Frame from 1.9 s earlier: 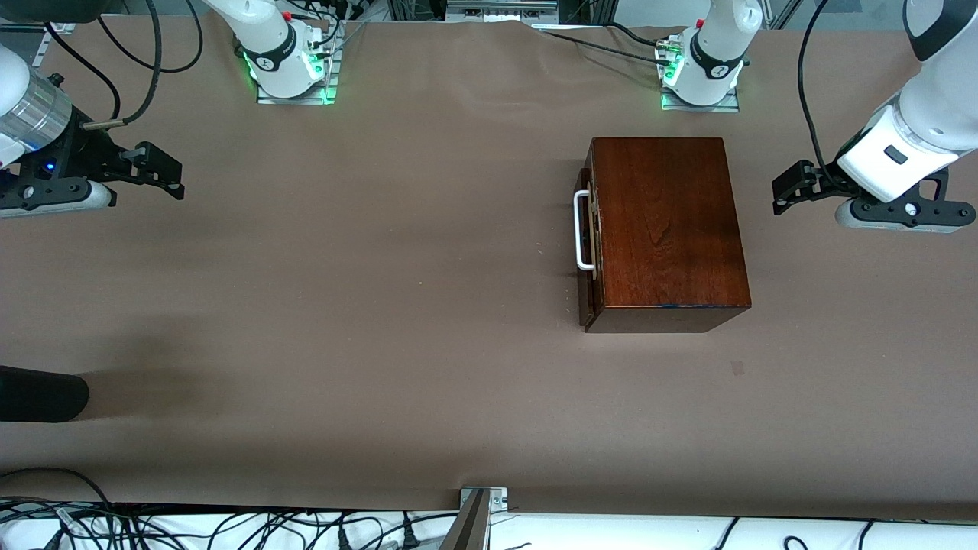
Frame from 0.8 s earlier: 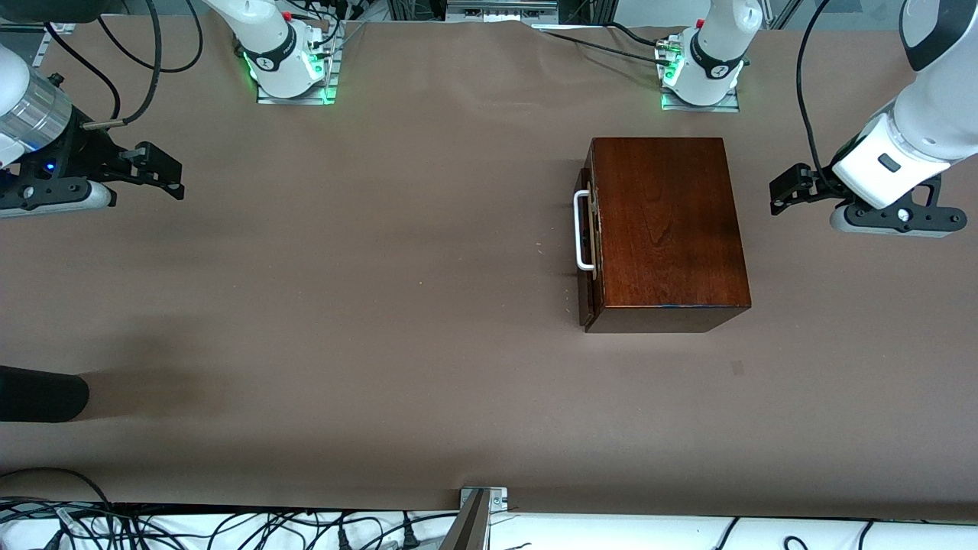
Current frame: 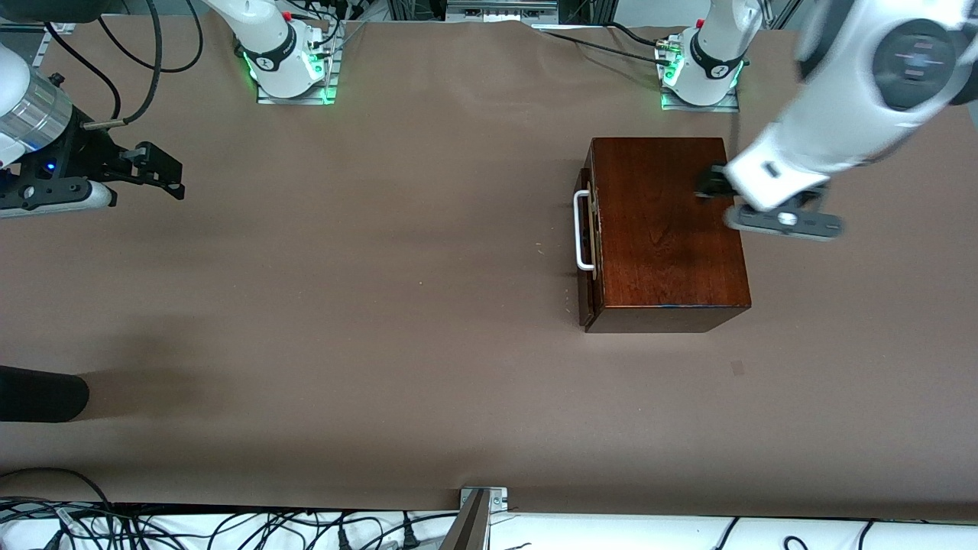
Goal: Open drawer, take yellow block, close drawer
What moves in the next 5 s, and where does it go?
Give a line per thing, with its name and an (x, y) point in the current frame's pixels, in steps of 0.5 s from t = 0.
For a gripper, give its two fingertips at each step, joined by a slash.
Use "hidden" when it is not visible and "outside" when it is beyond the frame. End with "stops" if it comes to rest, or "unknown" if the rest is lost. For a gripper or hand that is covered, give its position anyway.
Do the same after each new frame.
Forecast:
wooden drawer with white handle: (653, 232) (653, 232) (653, 232) (653, 232) (653, 232) (648, 232) (641, 232) (622, 232) (607, 232) (602, 232) (598, 232)
yellow block: hidden hidden hidden hidden hidden hidden (604, 214) (586, 214) (570, 214) (565, 214) (562, 214)
robot's left gripper: (707, 195)/(766, 203) (588, 196)/(641, 200) (537, 213)/(584, 214) (541, 218)/(584, 215) (540, 223)/(582, 219) (538, 226)/(579, 221) (527, 231)/(568, 227) (509, 230)/(550, 226) (490, 229)/(532, 226) stops

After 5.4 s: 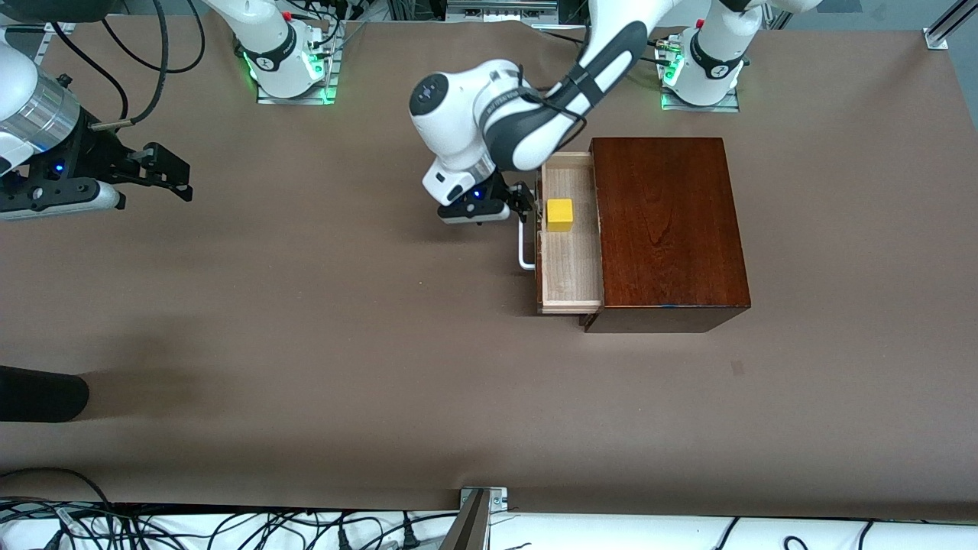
robot's left gripper: (484, 216)/(524, 213) (481, 201)/(524, 197) (561, 195)/(616, 197) (719, 220)/(781, 226) (777, 218)/(839, 220) (784, 213)/(845, 214) (780, 212)/(841, 214) stops
robot's right gripper: (127, 205)/(189, 198) (128, 205)/(189, 198) (131, 205)/(192, 197) (145, 213)/(206, 204) (244, 214)/(297, 193) (404, 191)/(439, 153) (530, 195)/(544, 156) (557, 208)/(560, 170) (558, 221)/(558, 184) (557, 229)/(557, 194) (557, 228)/(557, 206)

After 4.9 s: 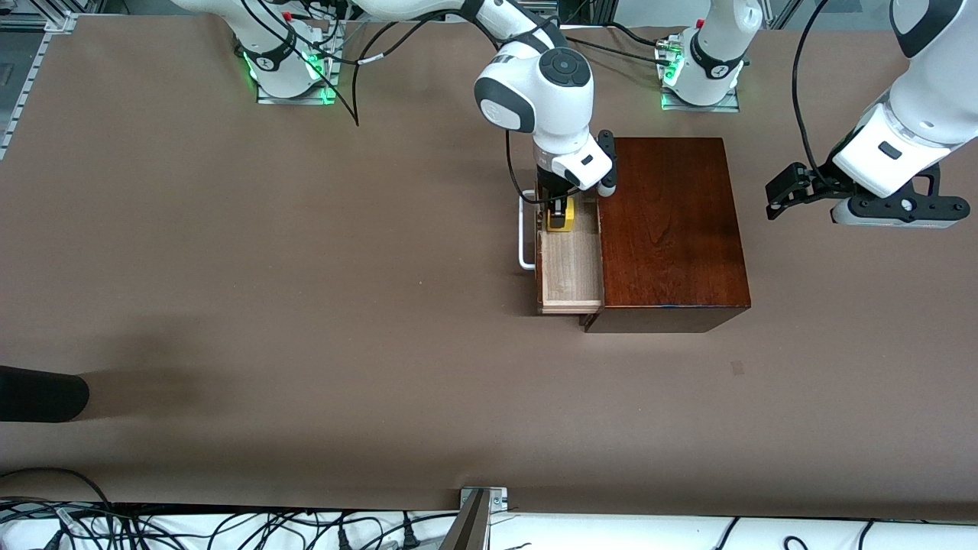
wooden drawer with white handle: (596, 232) (596, 232) (596, 232) (596, 232) (596, 232) (596, 232) (596, 232) (596, 232) (596, 232) (604, 232) (628, 232)
yellow block: (559, 214) (556, 195) (458, 208) (312, 256) (251, 270) (256, 273) (272, 273) stops
robot's left gripper: (774, 210)/(835, 212) (773, 210)/(834, 212) (768, 209)/(830, 212) (741, 186)/(798, 197) (642, 139)/(680, 178) (555, 128)/(582, 173) (506, 149)/(517, 197) (498, 190)/(498, 234) (509, 201)/(507, 242) (523, 200)/(520, 240) (554, 202)/(551, 243)
robot's right gripper: (557, 227)/(557, 206) (558, 207)/(561, 182) (442, 218)/(461, 191) (284, 269)/(311, 249) (230, 272)/(257, 262) (245, 274)/(269, 270) (262, 272)/(285, 271) (265, 270)/(289, 268) (227, 274)/(271, 269) (162, 224)/(215, 216) (114, 201)/(174, 192)

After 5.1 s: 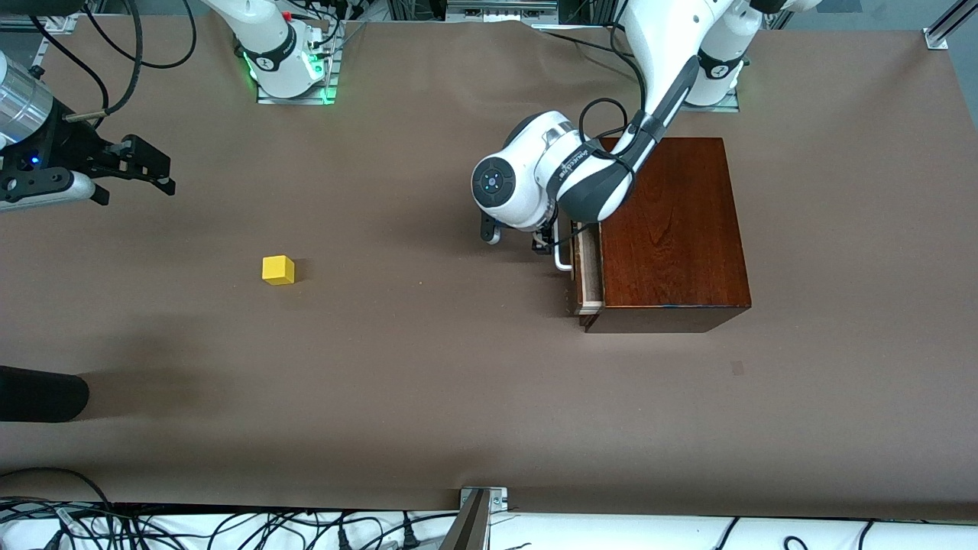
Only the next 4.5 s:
wooden drawer with white handle: (631, 232) (646, 232) stops
robot's left gripper: (555, 202)/(552, 243) (568, 202)/(567, 244) (572, 202)/(573, 244) (575, 204)/(575, 246) (574, 205)/(574, 248) (578, 200)/(584, 247) (716, 227)/(750, 277) (777, 235)/(829, 280) (778, 248)/(842, 263) (800, 222)/(860, 223)
robot's right gripper: (112, 201)/(172, 192) (110, 203)/(171, 197) (103, 207)/(166, 203) (98, 211)/(161, 208) stops

